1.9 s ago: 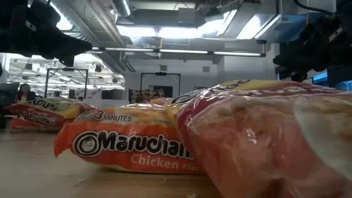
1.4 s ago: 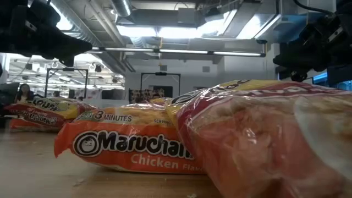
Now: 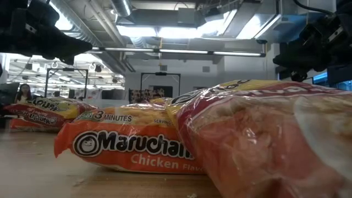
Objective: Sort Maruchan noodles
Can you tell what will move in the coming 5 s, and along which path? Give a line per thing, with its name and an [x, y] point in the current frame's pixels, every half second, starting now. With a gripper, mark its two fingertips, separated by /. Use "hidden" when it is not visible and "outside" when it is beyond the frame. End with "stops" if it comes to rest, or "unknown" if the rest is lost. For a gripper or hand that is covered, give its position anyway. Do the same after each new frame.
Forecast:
robot's left gripper: [91, 46]/[91, 46] [89, 16]/[89, 15] [96, 16]/[96, 15] [123, 30]/[123, 29] [145, 54]/[145, 54] [149, 60]/[149, 58] [149, 71]/[148, 67] [162, 94]/[161, 91] [165, 91]/[164, 87] [159, 91]/[158, 87] [181, 129]/[183, 125]
robot's right gripper: [276, 60]/[274, 62] [272, 54]/[271, 55] [267, 49]/[266, 51] [257, 55]/[256, 57] [234, 58]/[234, 60] [216, 83]/[214, 93] [205, 101]/[204, 113] [210, 100]/[206, 114] [221, 117]/[220, 133] [224, 108]/[229, 133] [222, 113]/[227, 135]

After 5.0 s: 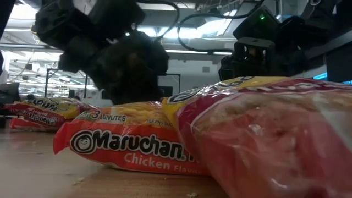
maroon and yellow beef ramen packet: hidden hidden hidden [227, 71] [221, 42] [214, 35] [208, 37] [207, 35] [205, 36] [204, 41] [202, 47]
robot's left gripper: [181, 129]/[183, 125] [191, 123]/[193, 120] [186, 111]/[187, 107] [181, 52]/[182, 48] [178, 48]/[181, 39] [193, 48]/[198, 35] [201, 49]/[205, 36] [202, 44]/[205, 37] [200, 47]/[202, 42] [200, 49]/[201, 46] [196, 58]/[197, 56]
robot's right gripper: [222, 113]/[227, 135] [227, 114]/[232, 134] [243, 105]/[245, 119] [232, 65]/[230, 75] [221, 43]/[220, 48] [215, 36]/[213, 42] [208, 37]/[206, 43] [207, 33]/[204, 41] [231, 32]/[227, 42] [215, 14]/[211, 27] [206, 28]/[201, 41]

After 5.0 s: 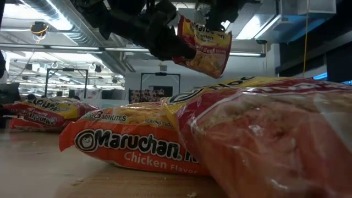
maroon and yellow beef ramen packet: [202, 47] [207, 45] [212, 44] [216, 42] [240, 66] hidden hidden hidden hidden hidden hidden
robot's left gripper: [196, 58]/[197, 56] [196, 56]/[198, 54] [195, 58]/[197, 55] [182, 47]/[184, 43] [168, 66]/[169, 62] [168, 66]/[169, 62] [169, 64]/[170, 60] [170, 63]/[172, 58] [170, 63]/[172, 58] [171, 61]/[173, 56] [172, 59]/[174, 54]
robot's right gripper: [206, 28]/[201, 41] [201, 39]/[196, 50] [200, 49]/[199, 52] [217, 45]/[215, 48] [238, 67]/[237, 67] [242, 93]/[241, 93] [251, 100]/[250, 99] [250, 100]/[249, 99] [248, 107]/[247, 107] [247, 112]/[246, 111] [248, 107]/[248, 104]

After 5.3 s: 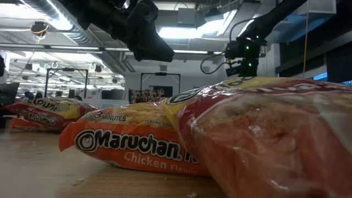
robot's left gripper: [172, 59]/[174, 54] [173, 58]/[174, 53] [177, 64]/[179, 59] [176, 75]/[179, 69] [174, 94]/[178, 89] [183, 88]/[188, 81] [193, 64]/[198, 55] [151, 67]/[157, 54] [85, 77]/[93, 70] [39, 98]/[51, 92] [33, 114]/[44, 108]
robot's right gripper: [243, 99]/[243, 97] [232, 73]/[231, 73] [223, 69]/[218, 73] [240, 89]/[231, 92] [240, 99]/[233, 99] [231, 93]/[225, 93] [230, 92]/[224, 92] [228, 90]/[221, 91] [204, 71]/[200, 75] [168, 79]/[166, 80] [128, 103]/[130, 102]

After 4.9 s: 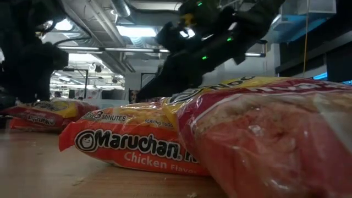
maroon and yellow beef ramen packet: [51, 113] [68, 113] [70, 114] [72, 115] [74, 115] [76, 116] [77, 114] [87, 104] [120, 80] [159, 61] [163, 57]
robot's left gripper: [34, 111]/[45, 105] [53, 108]/[61, 96] [77, 77]/[74, 60] [76, 97]/[59, 102] [78, 117]/[56, 132] [88, 115]/[77, 126] [85, 118]/[83, 120] [97, 99]/[97, 99] [127, 67]/[127, 67] [160, 48]/[160, 48] [167, 46]/[167, 46]
robot's right gripper: [134, 98]/[135, 97] [107, 110]/[112, 107] [109, 113]/[115, 110] [116, 118]/[121, 114] [116, 115]/[121, 113] [115, 114]/[120, 112] [119, 110]/[124, 108] [158, 89]/[158, 89] [200, 66]/[195, 66] [196, 46]/[192, 49] [185, 66]/[186, 62]

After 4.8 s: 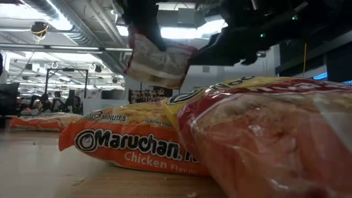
maroon and yellow beef ramen packet: [161, 59] [166, 53] [174, 49] [181, 50] [197, 31] [188, 25] [179, 19] [171, 13] [165, 14] [168, 15] [179, 14]
robot's left gripper: [166, 48]/[166, 48] [171, 38]/[171, 38] [176, 34]/[176, 33] [163, 34]/[163, 30] [142, 43]/[141, 36] [158, 55]/[159, 31] [166, 40]/[163, 7] [163, 31]/outside [164, 29]/[160, 7] [168, 26]/[164, 6] [175, 20]/[171, 3]
robot's right gripper: [186, 64]/[186, 62] [184, 62]/[182, 59] [181, 46]/[179, 46] [186, 54]/[186, 54] [211, 22]/[208, 24] [209, 2]/[206, 0] [193, 8]/[190, 4] [186, 8]/[184, 4] [180, 10]/[177, 6] [189, 6]/[182, 1] [226, 18]/[217, 21]

